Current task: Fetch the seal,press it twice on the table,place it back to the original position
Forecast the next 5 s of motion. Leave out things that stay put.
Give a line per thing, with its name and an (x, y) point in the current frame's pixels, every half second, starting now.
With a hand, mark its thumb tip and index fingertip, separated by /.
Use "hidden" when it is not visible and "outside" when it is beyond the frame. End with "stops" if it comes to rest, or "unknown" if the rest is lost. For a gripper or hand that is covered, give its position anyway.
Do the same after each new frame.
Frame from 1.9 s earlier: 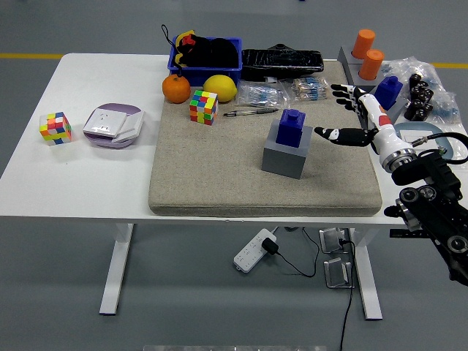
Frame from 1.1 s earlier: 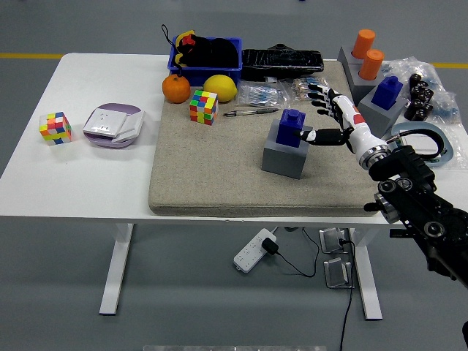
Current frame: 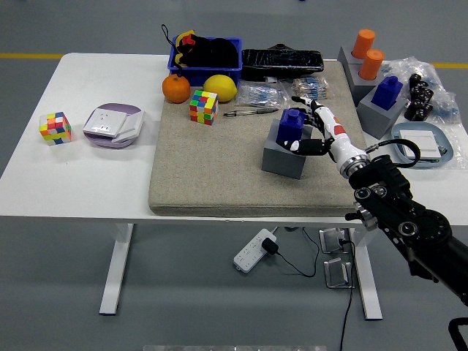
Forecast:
blue seal: (290, 128) (291, 128) (294, 122) (290, 111) (334, 111) (357, 130) (350, 150) (344, 163) (341, 159) (338, 118) (314, 114)
robot hand: (279, 143)/(292, 98) (281, 141)/(288, 105) (290, 133)/(293, 101) (287, 124)/(290, 89) (330, 123)/(334, 89) (352, 140)/(357, 109) (344, 159)/(350, 130) (340, 170)/(344, 143) (336, 167)/(340, 139) (333, 131)/(338, 97) (310, 127)/(314, 92)

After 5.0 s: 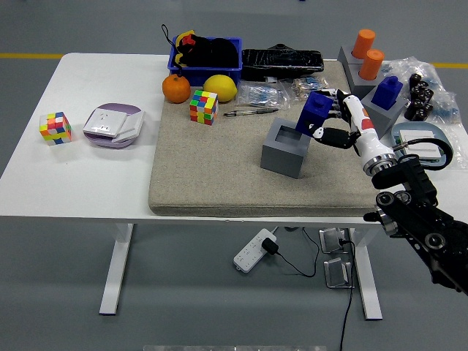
blue seal: (314, 114) (299, 116) (292, 119) (291, 122) (291, 124) (291, 126) (290, 126) stops
robot hand: (310, 127)/(314, 92) (297, 128)/(300, 94) (288, 130)/(291, 98) (287, 133)/(289, 101) (287, 135)/(290, 104) (288, 137)/(291, 106) (286, 138)/(289, 107) (283, 140)/(286, 108) (283, 142)/(286, 108) (283, 143)/(286, 108) (282, 142)/(282, 106)

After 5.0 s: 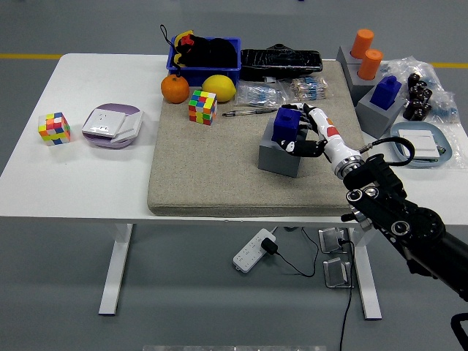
robot hand: (282, 142)/(282, 106) (280, 142)/(283, 102) (283, 138)/(292, 92) (290, 128)/(310, 82) (333, 120)/(361, 86) (386, 112)/(413, 85) (405, 110)/(435, 90) (403, 115)/(427, 94) (400, 116)/(423, 95) stops

